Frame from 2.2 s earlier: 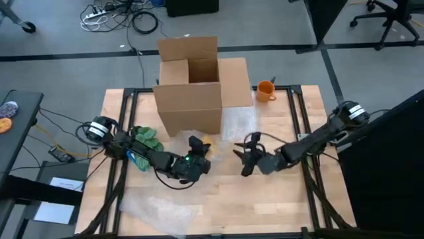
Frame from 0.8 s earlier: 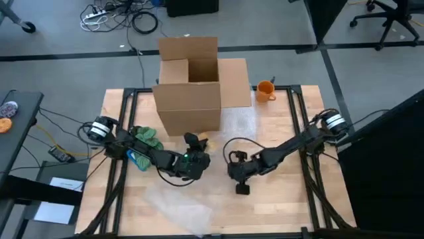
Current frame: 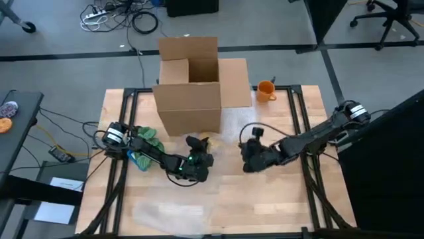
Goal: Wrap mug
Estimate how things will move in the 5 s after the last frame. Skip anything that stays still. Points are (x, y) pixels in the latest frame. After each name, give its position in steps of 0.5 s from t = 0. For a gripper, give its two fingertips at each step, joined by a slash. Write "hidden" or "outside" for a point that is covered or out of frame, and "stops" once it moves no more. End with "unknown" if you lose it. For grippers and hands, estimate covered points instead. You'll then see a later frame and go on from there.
yellow mug: (207, 143) (208, 143) (208, 143) (198, 143) (211, 153) (217, 156) (215, 152) (213, 149) (212, 147) (211, 145) (210, 143)
bubble wrap sheet: (182, 187) (182, 187) (182, 187) (178, 185) (174, 185) (177, 183) (176, 182) (174, 181) (176, 182) stops
left gripper: (207, 137)/(209, 139) (207, 137)/(209, 139) (206, 137)/(209, 142) (199, 137)/(202, 142) (197, 160)/(200, 166) (202, 159)/(205, 166) (197, 156)/(199, 162) (191, 153)/(193, 159) (205, 150)/(207, 156) (215, 150)/(218, 155) (215, 150)/(218, 155)
right gripper: (241, 153)/(238, 144) (228, 139)/(229, 131) (225, 145)/(226, 143) (223, 151)/(224, 149) (225, 164)/(226, 163) (221, 173)/(219, 169) (219, 166)/(218, 163) (217, 159)/(217, 157) (218, 155)/(219, 152) (221, 155)/(222, 151) (220, 166)/(221, 160)

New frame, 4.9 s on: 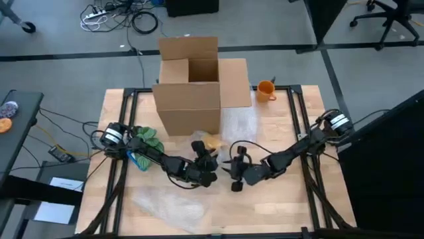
yellow mug: (211, 143) (205, 142) (206, 142) (206, 143) (206, 146) (206, 150) (206, 154) (206, 155) (206, 155) (205, 154) (204, 152)
left gripper: (215, 149)/(218, 155) (212, 151)/(217, 157) (205, 146)/(209, 151) (199, 140)/(202, 145) (197, 142)/(201, 147) (197, 145)/(200, 151) (197, 147)/(200, 155) (196, 148)/(199, 155) (195, 149)/(199, 155) stops
right gripper: (221, 168)/(223, 162) (215, 157)/(217, 151) (213, 154)/(215, 150) (212, 151)/(213, 148) (212, 154)/(213, 151) (213, 158)/(214, 155) (214, 162)/(214, 159) (215, 166)/(216, 163) (216, 170)/(217, 166) (215, 171)/(215, 168) (209, 168)/(210, 165)

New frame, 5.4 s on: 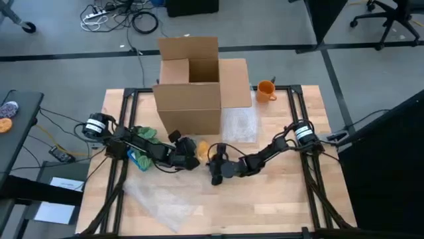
yellow mug: (202, 151) (203, 152) (205, 154) (206, 155) (207, 156) (209, 157) (208, 157) stops
bubble wrap sheet: (171, 184) (173, 185) (175, 187) (177, 188) (177, 189) (178, 190) (178, 190) (176, 189) (177, 190) (173, 187) (173, 188)
left gripper: (194, 145)/(197, 150) (196, 146)/(199, 151) (198, 147)/(200, 152) stops
right gripper: (205, 165)/(206, 163) (208, 166)/(209, 163) (211, 167)/(212, 164) (212, 167)/(213, 164) (214, 168)/(214, 164) (221, 171)/(222, 166) (221, 166)/(222, 162) (213, 166)/(214, 163) (221, 171)/(222, 168) (213, 168)/(214, 164) (211, 168)/(212, 165)

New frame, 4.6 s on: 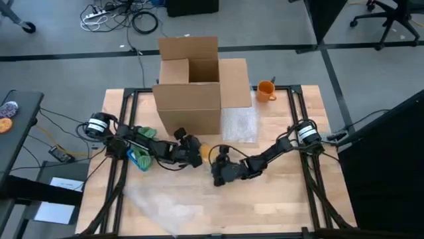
yellow mug: (205, 153) (207, 155) (210, 159) (209, 158) (206, 155) (207, 156) (208, 158) (211, 160) stops
right gripper: (211, 167)/(211, 163) (211, 169)/(212, 165) (221, 175)/(222, 169) (223, 172)/(224, 168) (213, 169)/(214, 165) (214, 170)/(215, 166) (217, 172)/(219, 167) (228, 174)/(230, 168) (223, 169)/(224, 163) (218, 164)/(219, 155) (218, 165)/(218, 153)

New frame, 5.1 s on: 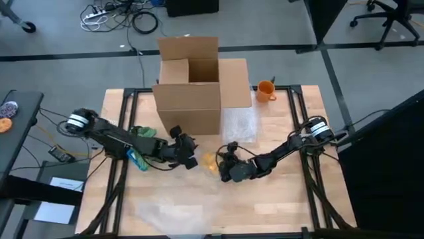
bubble wrap sheet: (180, 191) (184, 190) (188, 189) (191, 187) (191, 186) (189, 181) (189, 181) (190, 183) (194, 186) (198, 180) (203, 172)
left gripper: (195, 139)/(198, 145) (196, 151)/(198, 158) (197, 163)/(199, 170) (197, 175)/(199, 183) (207, 169)/(208, 175) (210, 162)/(211, 168) (210, 163)/(211, 169) (209, 164)/(211, 171) (209, 167)/(210, 174) (205, 168)/(205, 176) (194, 171)/(195, 177)
right gripper: (218, 165)/(218, 153) (215, 164)/(215, 155) (213, 164)/(211, 156) (210, 163)/(208, 157) (213, 167)/(212, 161) (221, 177)/(219, 170) (232, 167)/(235, 155) (223, 170)/(223, 157) (219, 166)/(218, 154) (219, 162)/(216, 152) (217, 161)/(214, 154)

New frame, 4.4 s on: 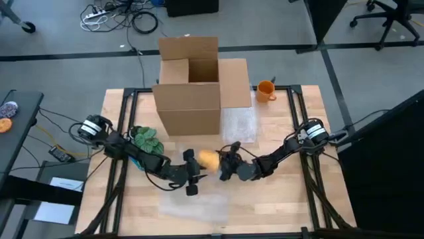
yellow mug: (209, 159) (211, 159) (212, 157) (211, 149) (210, 142) (212, 136) (208, 156) (210, 167) (208, 147) (210, 141) (214, 141)
bubble wrap sheet: (197, 181) (202, 174) (206, 167) (210, 166) (207, 165) (201, 148) (196, 161) (193, 170) (192, 167) (201, 166) (212, 167)
left gripper: (207, 168)/(207, 175) (196, 171)/(197, 177) (189, 170)/(191, 177) (198, 167)/(200, 174) (200, 186)/(199, 193) (187, 177)/(187, 185) (178, 176)/(178, 185) (159, 171)/(156, 178) (162, 165)/(157, 177) (179, 167)/(175, 179) (197, 172)/(196, 182)
right gripper: (219, 162)/(216, 151) (217, 161)/(215, 154) (216, 159)/(213, 154) (215, 151)/(213, 145) (216, 145)/(214, 139) (220, 138)/(218, 131) (216, 157)/(213, 151) (218, 165)/(216, 160) (218, 147)/(216, 140) (220, 141)/(217, 135) (222, 141)/(220, 134)

